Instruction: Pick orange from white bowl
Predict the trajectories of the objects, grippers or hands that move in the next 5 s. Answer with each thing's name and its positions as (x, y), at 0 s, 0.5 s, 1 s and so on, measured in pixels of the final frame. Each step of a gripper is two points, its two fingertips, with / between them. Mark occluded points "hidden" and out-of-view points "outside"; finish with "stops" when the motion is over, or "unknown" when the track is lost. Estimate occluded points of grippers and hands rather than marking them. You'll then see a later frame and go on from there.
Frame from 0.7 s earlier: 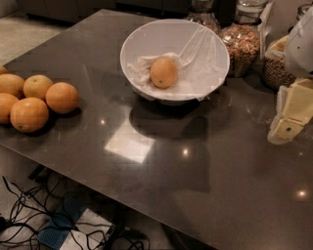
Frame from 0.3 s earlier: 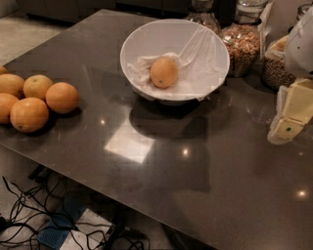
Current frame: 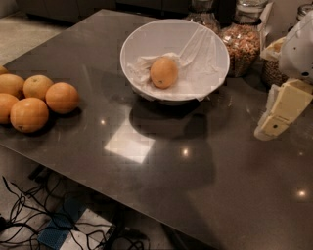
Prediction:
robot gripper: (260, 136)/(262, 55) (235, 122)/(247, 47) (221, 117)/(239, 44) (209, 113)/(231, 45) (192, 104)/(218, 47) (183, 98)/(208, 45) (177, 92)/(202, 43) (172, 85)/(196, 39) (163, 81)/(187, 39) (157, 81)/(178, 42) (155, 82)/(174, 48)

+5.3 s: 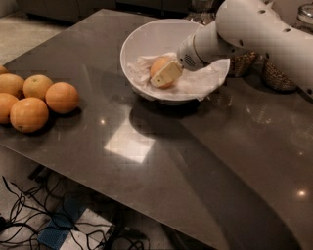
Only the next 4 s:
orange: (164, 72) (164, 72) (164, 72) (164, 72) (163, 72) (163, 71) (169, 64) (178, 55) (184, 47)
robot gripper: (153, 83)/(171, 51) (152, 84)/(169, 53) (151, 86)/(167, 55) (151, 87)/(165, 59) (153, 85)/(163, 64) (153, 84)/(164, 63) (159, 78)/(172, 54) (168, 72)/(182, 44) (176, 66)/(189, 34)

